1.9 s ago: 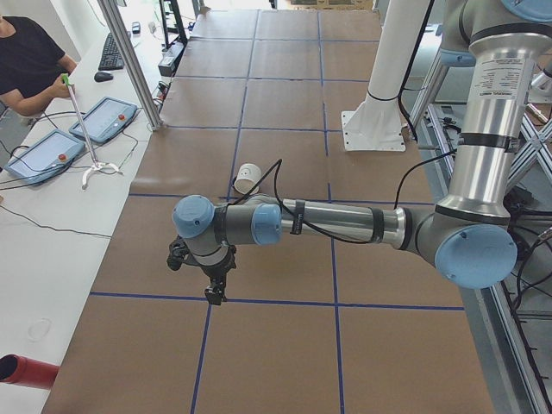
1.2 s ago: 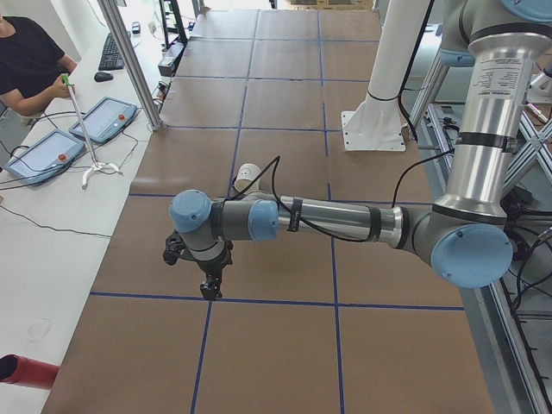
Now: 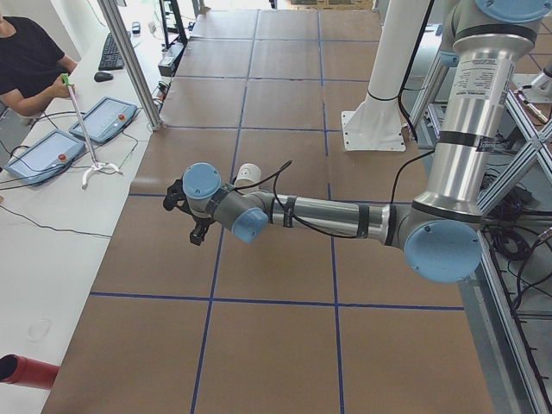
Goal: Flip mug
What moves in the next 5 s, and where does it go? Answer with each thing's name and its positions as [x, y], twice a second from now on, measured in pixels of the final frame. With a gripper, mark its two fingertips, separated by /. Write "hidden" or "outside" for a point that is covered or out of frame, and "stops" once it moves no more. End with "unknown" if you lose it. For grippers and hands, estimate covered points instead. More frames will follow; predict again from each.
robot's left gripper: [200, 240]/[214, 215] [218, 221]/[227, 197] [234, 213]/[241, 189] [242, 205]/[247, 181] [245, 191]/[248, 168] [244, 188]/[244, 165] [243, 185]/[243, 163] [244, 183]/[244, 162] [244, 176]/[244, 166] [245, 171]/[244, 164] [247, 166]/[247, 162]

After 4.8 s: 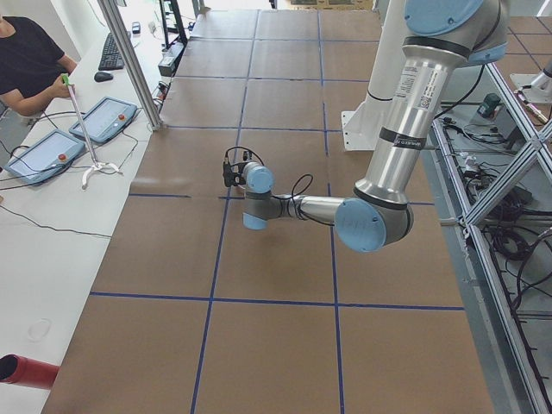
white mug with black handle: [247, 174] [248, 167] [249, 160] [250, 150] [254, 135] [258, 120] [262, 110] [265, 114] [269, 117] [272, 119] [273, 120]
robot's left gripper: [245, 169]/[245, 163] [249, 163]/[249, 161] [250, 155]/[250, 154] [252, 141]/[252, 140] [253, 127]/[253, 125] [258, 113]/[258, 112] [263, 105]/[263, 105] [267, 109]/[267, 108] [272, 114]/[272, 113] [274, 115]/[274, 114] [270, 115]/[274, 104]

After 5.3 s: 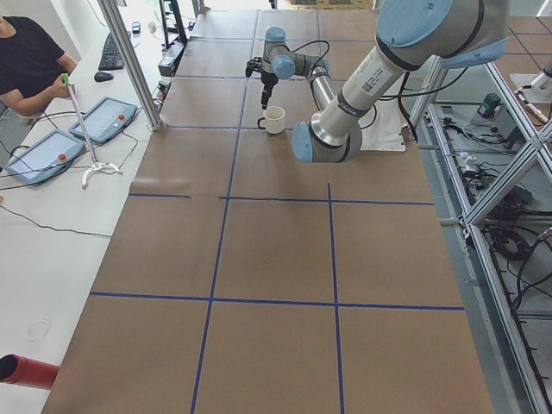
robot's left gripper: [262, 107]/[267, 95] [255, 106]/[262, 93] [234, 119]/[246, 106] [220, 144]/[234, 129] [206, 187]/[221, 169] [203, 246]/[216, 221] [227, 283]/[235, 255] [244, 300]/[250, 270] [252, 308]/[256, 277] stops

